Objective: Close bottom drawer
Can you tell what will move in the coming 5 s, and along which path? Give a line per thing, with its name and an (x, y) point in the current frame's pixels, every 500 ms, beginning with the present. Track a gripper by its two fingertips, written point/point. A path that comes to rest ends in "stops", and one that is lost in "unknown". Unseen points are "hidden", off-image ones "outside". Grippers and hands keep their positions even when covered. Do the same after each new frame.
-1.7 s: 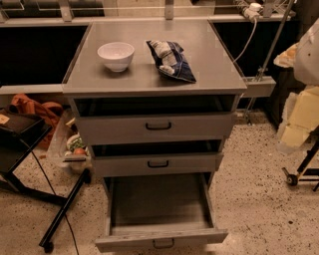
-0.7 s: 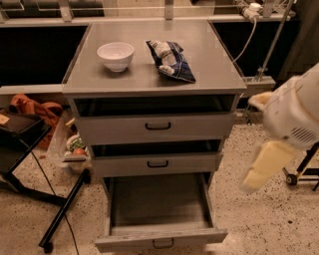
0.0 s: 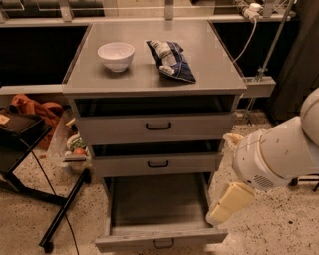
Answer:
robot gripper with yellow fingers: (224, 136)/(210, 221) (203, 149)/(191, 222) (185, 160)/(174, 225) (169, 170)/(159, 229) (162, 173)/(152, 229) (159, 173)/(149, 227) (151, 177)/(143, 228) (143, 183)/(138, 230) (143, 189)/(136, 234) (143, 191)/(134, 237) (142, 192)/(132, 237)

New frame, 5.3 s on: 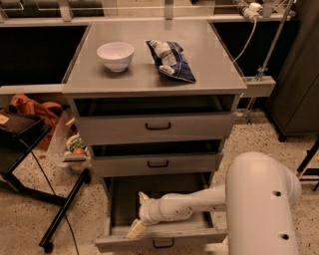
grey drawer with black handle: (160, 212) (160, 212) (160, 212) (160, 212) (160, 212) (160, 210) (160, 202) (159, 190) (158, 183) stops
robot gripper with yellow fingers: (140, 193)/(130, 237) (136, 197)/(125, 242) (131, 202)/(120, 248) (126, 203)/(116, 248) (124, 203)/(114, 248) (120, 208)/(113, 241) (119, 212)/(115, 226) (121, 208)/(119, 214) (121, 206)/(120, 209) (123, 203)/(122, 206) (127, 199)/(126, 202)

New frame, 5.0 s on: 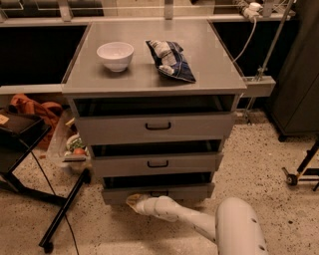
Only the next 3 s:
robot gripper with yellow fingers: (127, 199)/(126, 202) (132, 196)/(130, 199) (136, 194)/(135, 196) (139, 189)/(130, 207) (147, 181)/(129, 217) (152, 180)/(134, 216) (157, 179)/(139, 215)

